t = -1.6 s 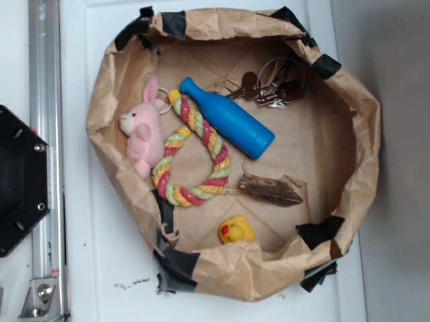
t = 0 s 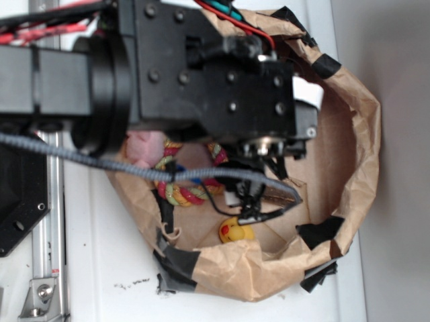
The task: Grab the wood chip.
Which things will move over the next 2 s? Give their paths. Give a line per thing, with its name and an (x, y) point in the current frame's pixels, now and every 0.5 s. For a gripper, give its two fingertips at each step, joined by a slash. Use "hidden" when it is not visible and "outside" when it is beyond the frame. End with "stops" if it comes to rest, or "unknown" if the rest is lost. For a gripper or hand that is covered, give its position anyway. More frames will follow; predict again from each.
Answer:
yellow rubber duck: (236, 231) (221, 236) (204, 243) stops
black robot gripper: (259, 107)/(250, 164) (266, 159)/(256, 214) (271, 169)/(264, 209) (262, 164)/(257, 189) (247, 142)/(241, 166)

